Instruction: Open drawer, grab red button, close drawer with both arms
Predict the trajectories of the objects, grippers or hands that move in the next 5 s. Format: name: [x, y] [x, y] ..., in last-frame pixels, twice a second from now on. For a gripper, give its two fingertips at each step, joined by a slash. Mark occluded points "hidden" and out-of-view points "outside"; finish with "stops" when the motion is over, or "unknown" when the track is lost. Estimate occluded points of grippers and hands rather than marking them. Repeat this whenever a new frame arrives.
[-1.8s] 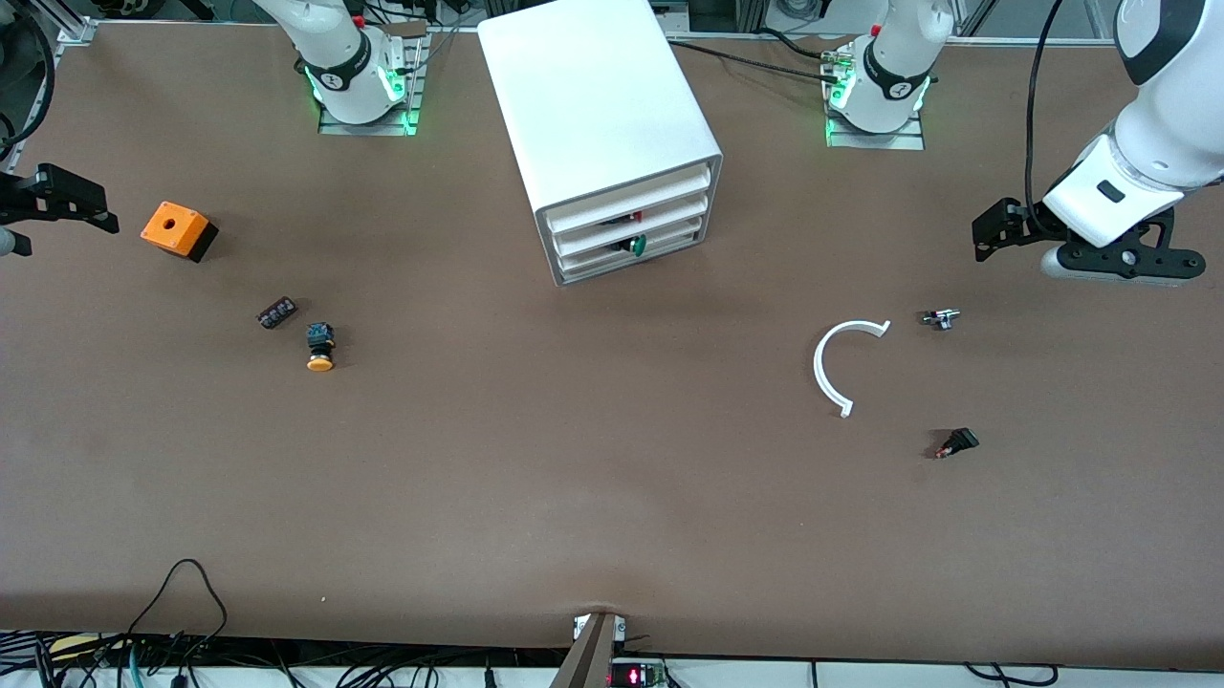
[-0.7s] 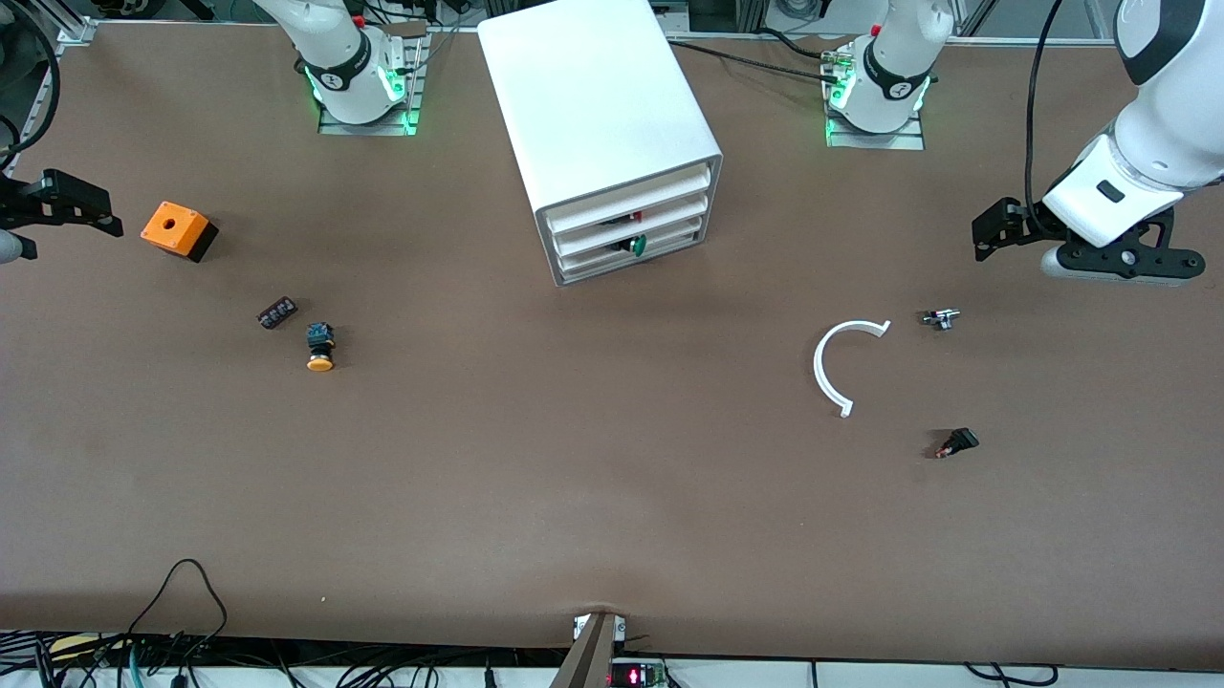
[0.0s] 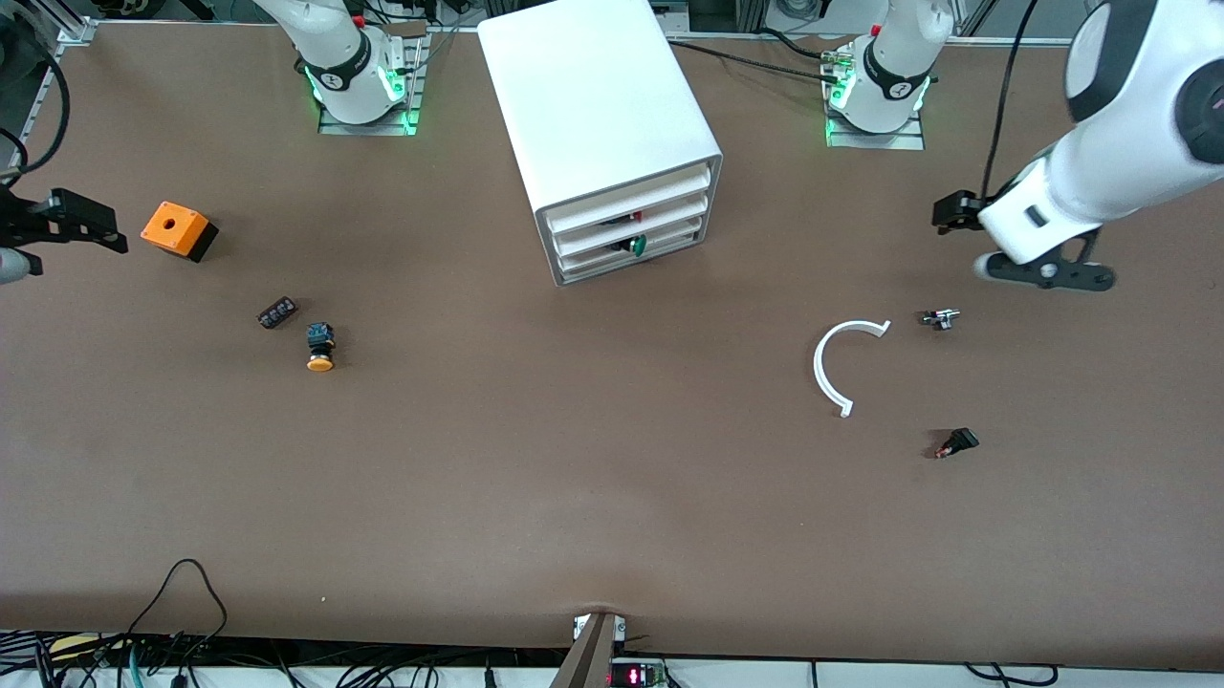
red push button: [622, 218] [622, 218] [622, 218] [622, 218] [622, 218] [622, 218] [622, 218] [622, 221] [628, 235] [641, 265] [645, 277]
white drawer: [618, 187] [618, 187] [618, 187] [618, 187] [618, 187] [618, 187] [618, 187] [619, 191] [624, 207] [635, 236] [639, 247]
robot's left gripper: [941, 227]/[1012, 236] [839, 219]/[891, 240] [741, 243]/[768, 278] [694, 236]/[699, 273] [668, 229]/[667, 263] [655, 215]/[654, 241] [654, 213]/[653, 224] [656, 219]/[656, 223] [664, 241]/[663, 244] [679, 271]/[678, 275] [685, 287]/[685, 290]
robot's right gripper: [45, 267]/[123, 247] [75, 282]/[149, 262] [90, 287]/[162, 265] [90, 287]/[163, 265] [81, 286]/[153, 264] [112, 326]/[181, 302] [169, 353]/[232, 326] [216, 353]/[272, 323] [273, 347]/[326, 312] [306, 355]/[357, 308] [322, 380]/[364, 323]

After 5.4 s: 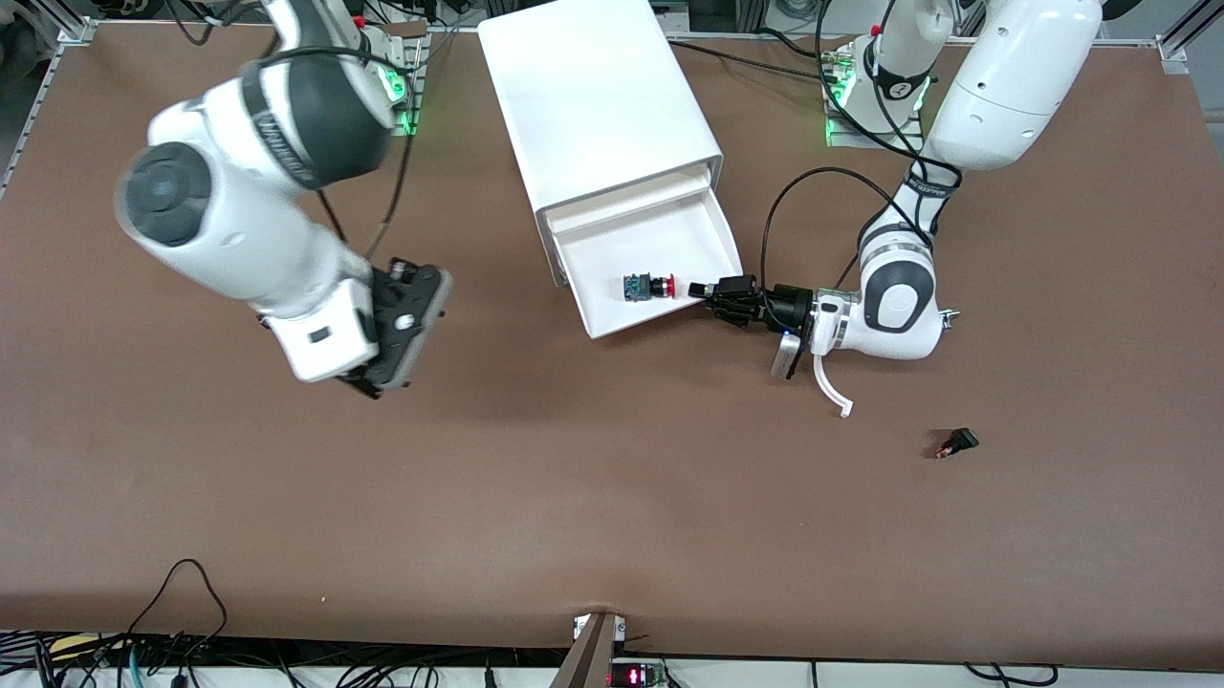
robot's left gripper: [688, 291]/[688, 296] [726, 294]/[731, 321] [782, 293]/[812, 320] [845, 303]/[894, 327] [933, 313]/[1004, 336] [997, 321]/[1083, 335] [1001, 271]/[1084, 278] [992, 264]/[1071, 272] [1006, 266]/[1083, 272] stops
robot's right gripper: [399, 381]/[432, 317] [509, 359]/[525, 296] [571, 353]/[578, 295] [632, 322]/[629, 269] [634, 322]/[631, 270] [635, 321]/[632, 269] [640, 317]/[638, 265] [639, 316]/[640, 265] [637, 318]/[639, 266] [637, 314]/[639, 272] [636, 315]/[638, 278]

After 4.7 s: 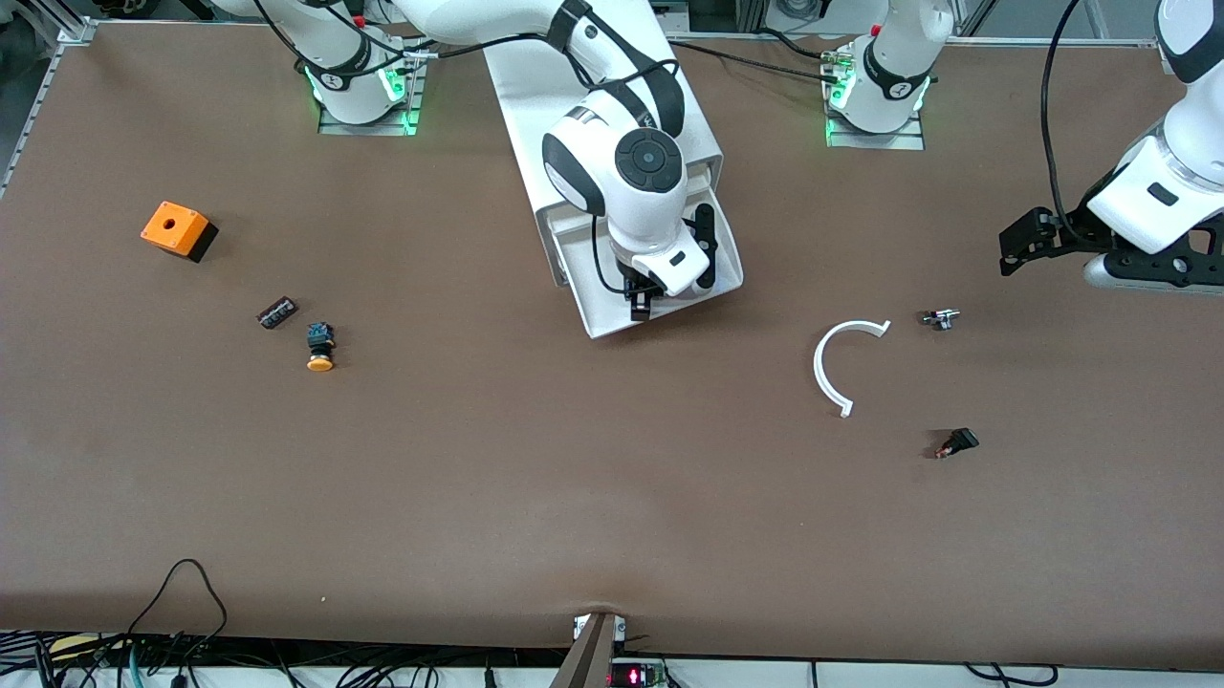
red push button: [648, 287] [648, 287] [648, 290] [648, 290] [652, 292] [591, 322] [521, 362] [464, 388] [393, 390] [382, 389] [386, 373]
robot's left gripper: [1005, 269]/[1082, 275] [1004, 268]/[1082, 273] [1000, 262]/[1077, 268] [1000, 262]/[1077, 267] [999, 261]/[1076, 267] [998, 261]/[1075, 266] [989, 266]/[1063, 271] [924, 294]/[988, 284] [802, 345]/[858, 326] [709, 367]/[760, 346] [666, 352]/[717, 333]
robot's right gripper: [637, 313]/[639, 274] [636, 315]/[637, 280] [635, 310]/[636, 287] [635, 310]/[636, 288] [638, 308]/[639, 285] [580, 331]/[587, 305] [494, 376]/[510, 351] [440, 388]/[464, 371] [370, 397]/[397, 387] [363, 388]/[388, 382] [369, 369]/[392, 365]

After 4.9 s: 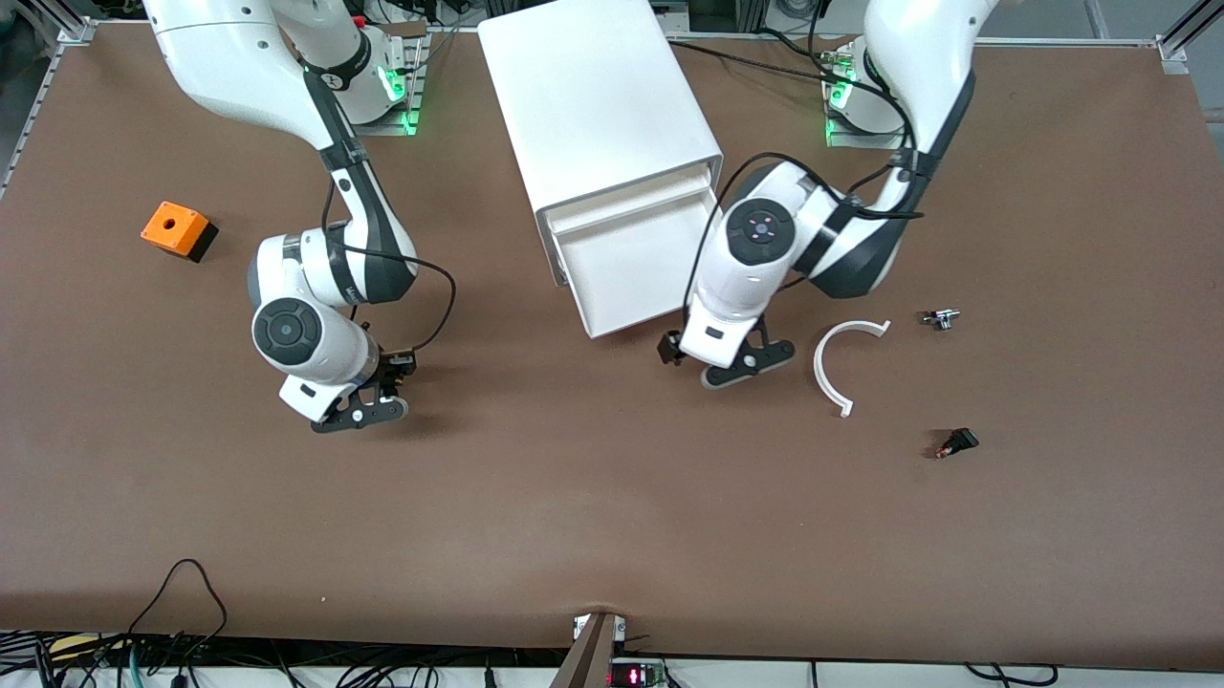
red push button: [386, 382] [386, 348] stops
white drawer: [643, 256] [642, 255] [633, 229] [627, 213] [623, 199] [618, 185] stops
robot's left gripper: [676, 358]/[727, 340] [644, 334]/[694, 315] [637, 312]/[685, 291] [617, 283]/[666, 265] [608, 254]/[657, 239] [606, 250]/[656, 236] [615, 264]/[665, 248] [683, 294]/[741, 279] [771, 320]/[839, 314] [875, 295]/[953, 294] [958, 229]/[1042, 237]
robot's right gripper: [371, 378]/[394, 374] [366, 342]/[389, 339] [364, 332]/[386, 329] [368, 332]/[390, 330] [367, 339]/[400, 335] [348, 344]/[401, 336] [328, 346]/[386, 337] [279, 346]/[342, 338] [142, 313]/[211, 298] [67, 263]/[144, 244] [50, 267]/[129, 245]

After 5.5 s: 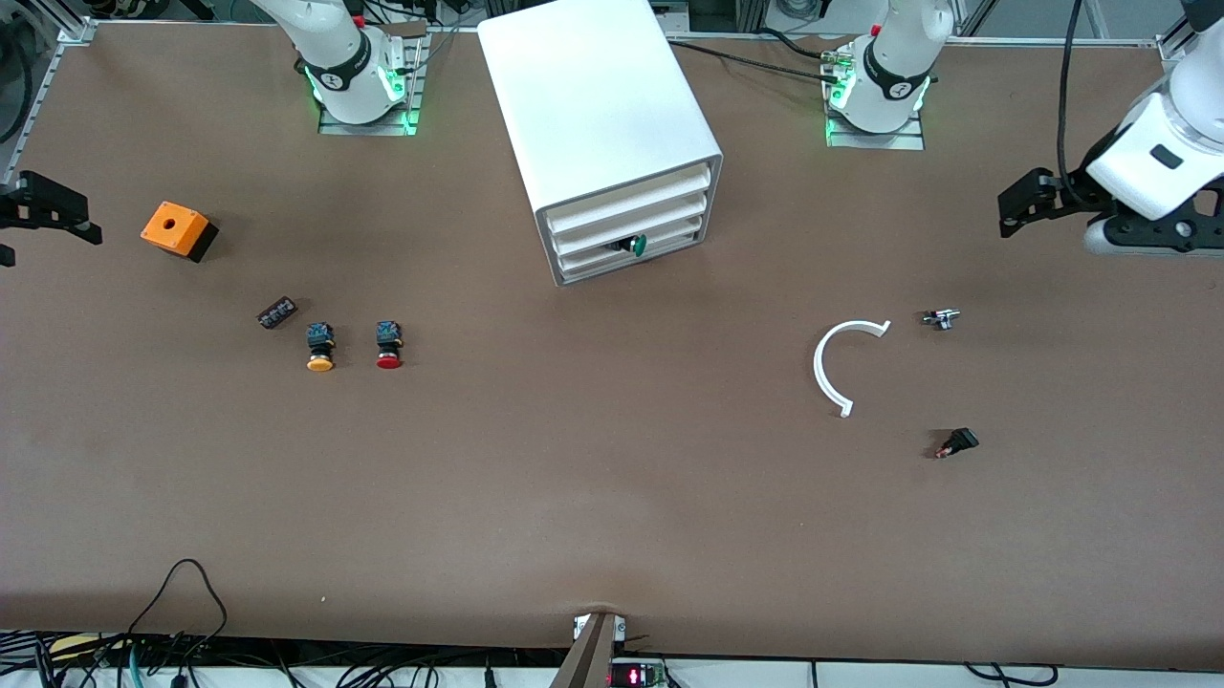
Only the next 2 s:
robot's right gripper: [15, 257]/[96, 237] [24, 248]/[103, 226] [24, 251]/[105, 230] [33, 244]/[111, 222] [39, 238]/[116, 216]

